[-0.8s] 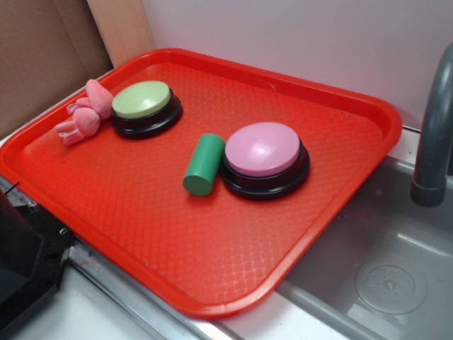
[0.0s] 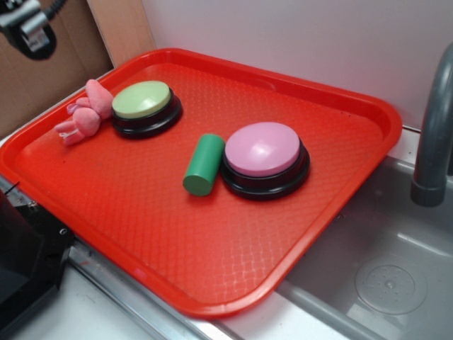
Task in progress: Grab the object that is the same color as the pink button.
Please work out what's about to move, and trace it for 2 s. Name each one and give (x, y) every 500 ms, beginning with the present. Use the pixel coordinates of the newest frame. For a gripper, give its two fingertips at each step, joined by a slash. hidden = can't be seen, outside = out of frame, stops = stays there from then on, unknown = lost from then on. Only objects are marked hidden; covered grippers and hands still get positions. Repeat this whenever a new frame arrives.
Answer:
black robot gripper: (44, 57)/(25, 28) (67, 94)/(43, 55) (70, 123)/(52, 78) (84, 133)/(65, 89) (98, 143)/(77, 100)

